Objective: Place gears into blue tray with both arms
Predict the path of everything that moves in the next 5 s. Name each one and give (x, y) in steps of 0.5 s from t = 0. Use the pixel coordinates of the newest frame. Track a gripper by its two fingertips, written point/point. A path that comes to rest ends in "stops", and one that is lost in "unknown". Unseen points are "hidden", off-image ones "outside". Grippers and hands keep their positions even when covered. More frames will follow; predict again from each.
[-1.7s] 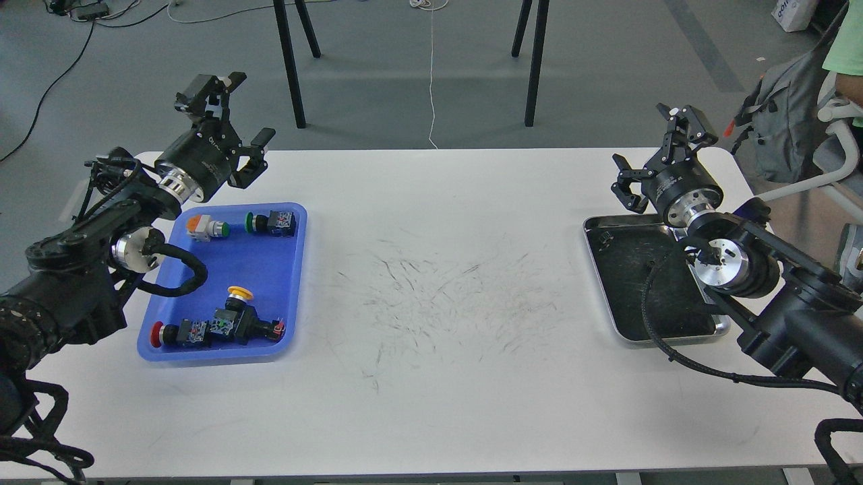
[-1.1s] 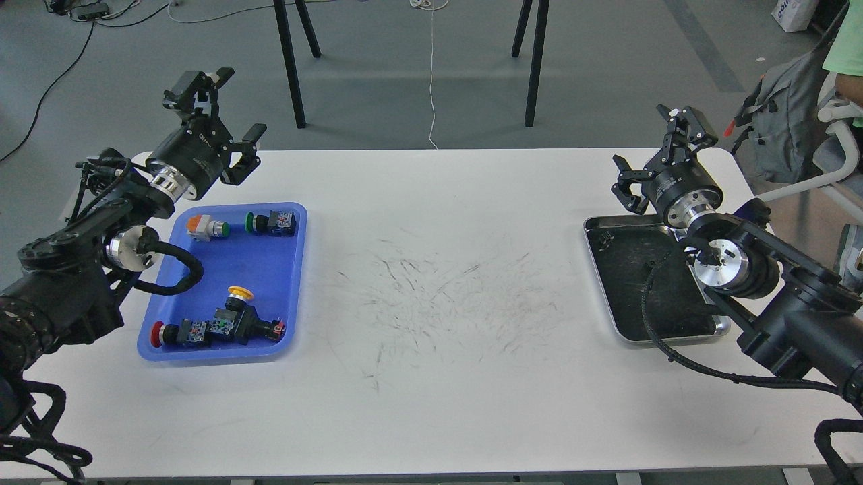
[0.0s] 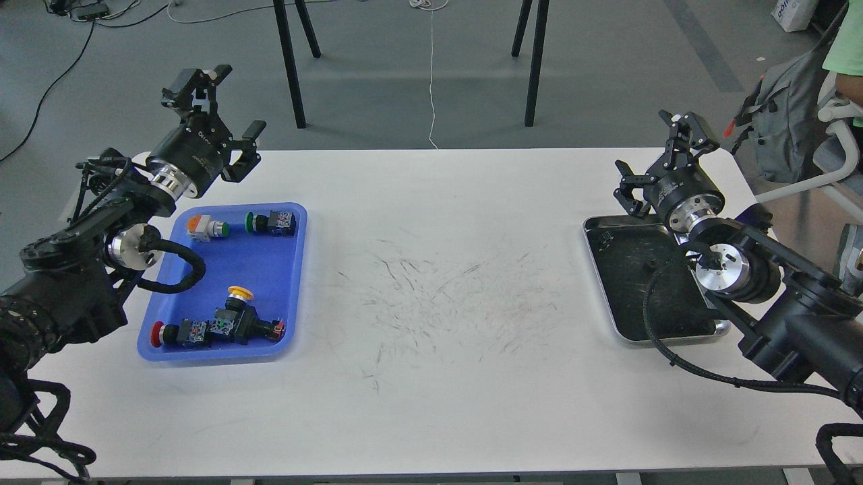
robot's right gripper: (661, 114)/(620, 159) (663, 115)/(622, 160) (668, 116)/(627, 162) (672, 118)/(631, 163) (682, 128)/(652, 179) (671, 149)/(679, 199) (684, 203)/(728, 224) (658, 236)/(708, 229) (643, 254)/(689, 241) (636, 264)/(680, 253) (636, 268)/(661, 261)

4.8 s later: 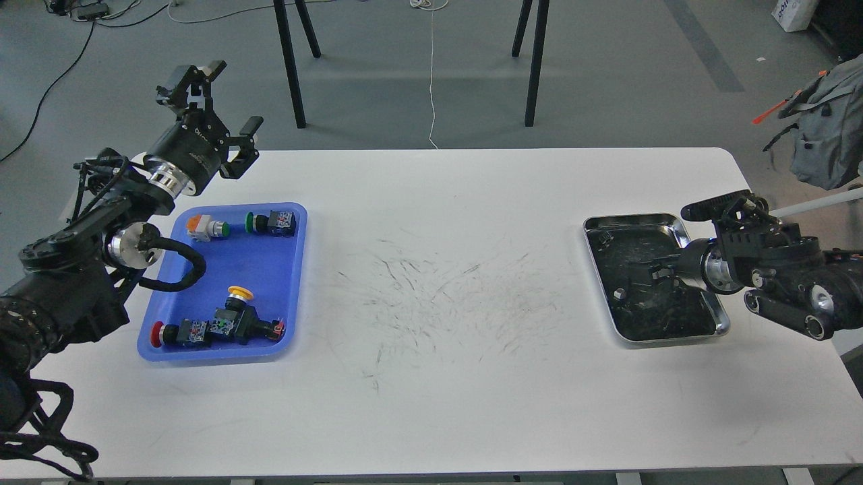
small black gear: (649, 267) (649, 267) (649, 267) (647, 252) (584, 203) (468, 209) (411, 271) (406, 302) (404, 303) (385, 312) (344, 323)
robot's left gripper: (220, 67)/(254, 117) (220, 67)/(254, 117) (221, 68)/(255, 118) (221, 68)/(255, 118) (216, 66)/(250, 117) (215, 66)/(250, 117) (214, 66)/(248, 116) (210, 65)/(244, 115) (207, 68)/(242, 118) (202, 68)/(237, 118) (187, 63)/(224, 114)
robot's right gripper: (635, 267)/(670, 257) (639, 270)/(654, 265) (647, 276)/(649, 276) (647, 254)/(649, 253) (578, 192)/(579, 191) (464, 205)/(465, 205) (409, 283)/(410, 282) (403, 306)/(405, 304) (403, 307)/(411, 297) (399, 311)/(413, 295) (393, 299)/(415, 275)

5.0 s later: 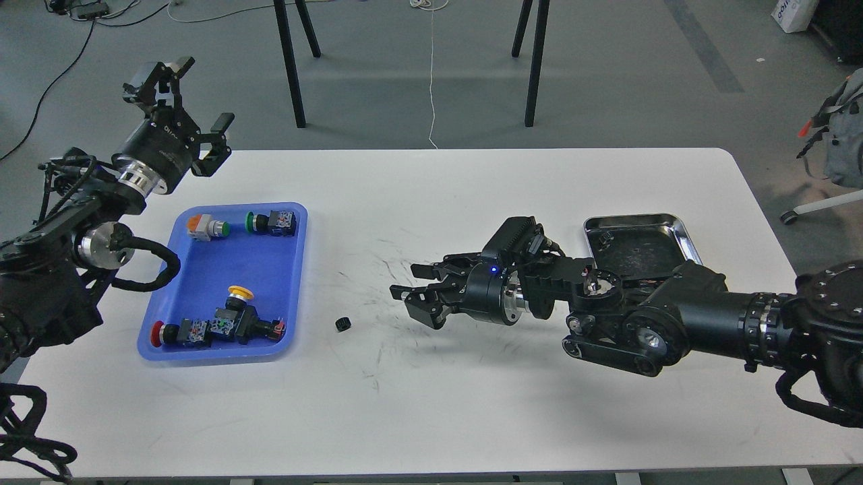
small black gear: (343, 323) (328, 330) (316, 335) (305, 340) (301, 342) (301, 342) (301, 342) (301, 342) (301, 342) hidden hidden
robot's left gripper: (187, 63)/(224, 114) (215, 73)/(247, 124) (276, 109)/(285, 158) (317, 188)/(305, 223) (298, 230)/(272, 245) (300, 273)/(266, 256) (315, 276)/(284, 242) (292, 245)/(258, 217) (317, 310)/(292, 266) (356, 344)/(341, 290) (339, 353)/(326, 300)
robot's right gripper: (392, 299)/(415, 274) (418, 236)/(449, 222) (502, 155)/(533, 166) (572, 139)/(595, 162) (612, 136)/(631, 164) (625, 134)/(644, 162) (628, 134)/(648, 163) (627, 134)/(647, 162) (632, 136)/(652, 164) stops

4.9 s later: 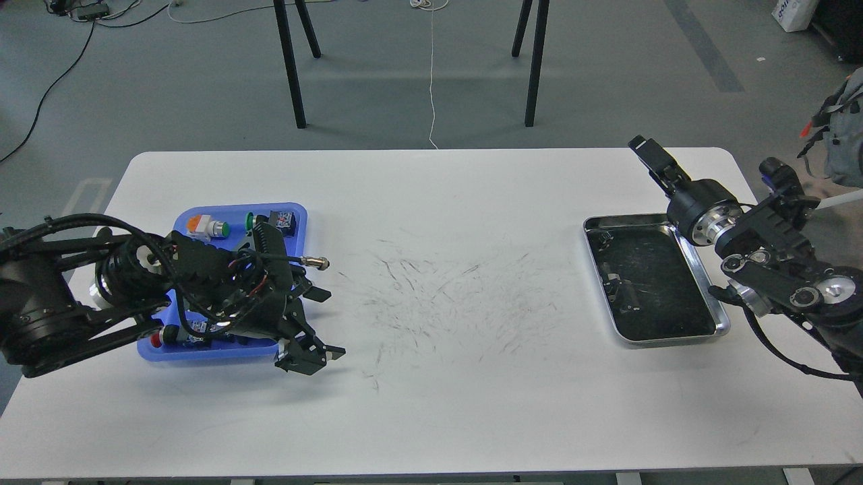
robot's left gripper: (341, 354)/(328, 301) (329, 356)/(317, 304) (326, 363)/(316, 313) (325, 356)/(317, 316) (317, 361)/(311, 327) (316, 355)/(311, 325) (314, 352)/(308, 321) (313, 352)/(308, 328) (319, 347)/(315, 326) (318, 346)/(314, 326) (308, 352)/(304, 332)
robot's right gripper: (632, 142)/(652, 169) (631, 144)/(651, 172) (631, 147)/(651, 175) (630, 151)/(650, 178) (630, 154)/(650, 181) (630, 156)/(650, 183) (622, 158)/(643, 185) stops

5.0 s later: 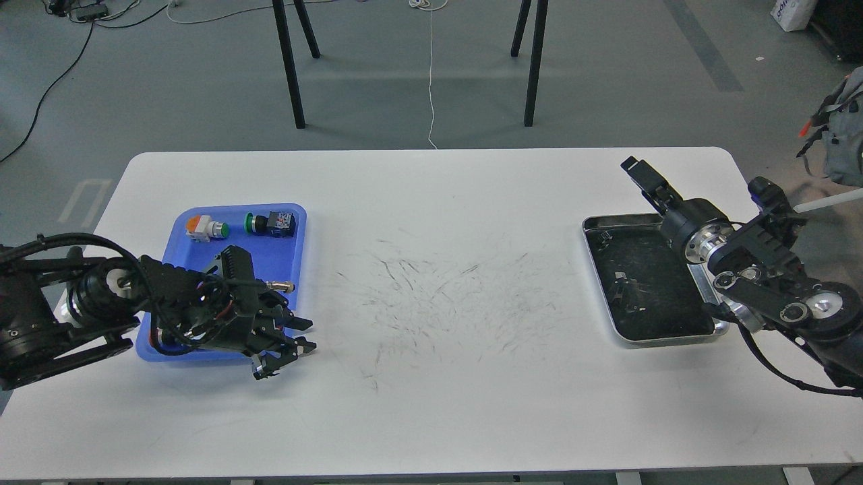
small black gear: (301, 342) (301, 342) (303, 342) (309, 337) (322, 281) (301, 209) (268, 211) (251, 226) (233, 241) (238, 238) (243, 228)
robot's left gripper: (308, 352)/(304, 332) (308, 351)/(305, 336) (312, 349)/(311, 342) (317, 347)/(316, 341) (339, 290)/(338, 283) (313, 212)/(311, 205) (255, 217)/(252, 211) (241, 243)/(236, 236) (236, 247)/(230, 239) (236, 252)/(226, 239) (228, 198)/(203, 189)

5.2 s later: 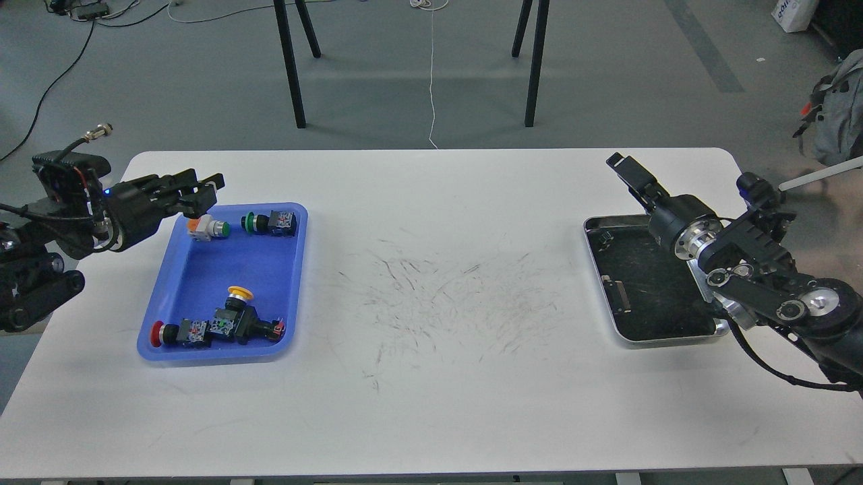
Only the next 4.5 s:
robot's left gripper: (220, 173)/(184, 169) (190, 98)/(163, 120) (181, 29)/(180, 76) (214, 45)/(229, 99) (203, 45)/(215, 99) (200, 47)/(212, 101) stops
robot's right gripper: (609, 158)/(631, 187) (611, 167)/(639, 192) (650, 195)/(688, 211) (639, 200)/(682, 205) (620, 213)/(662, 210) (609, 232)/(647, 225) (600, 237)/(636, 229) (598, 243)/(625, 236) (602, 244)/(622, 239) (607, 247)/(616, 244)

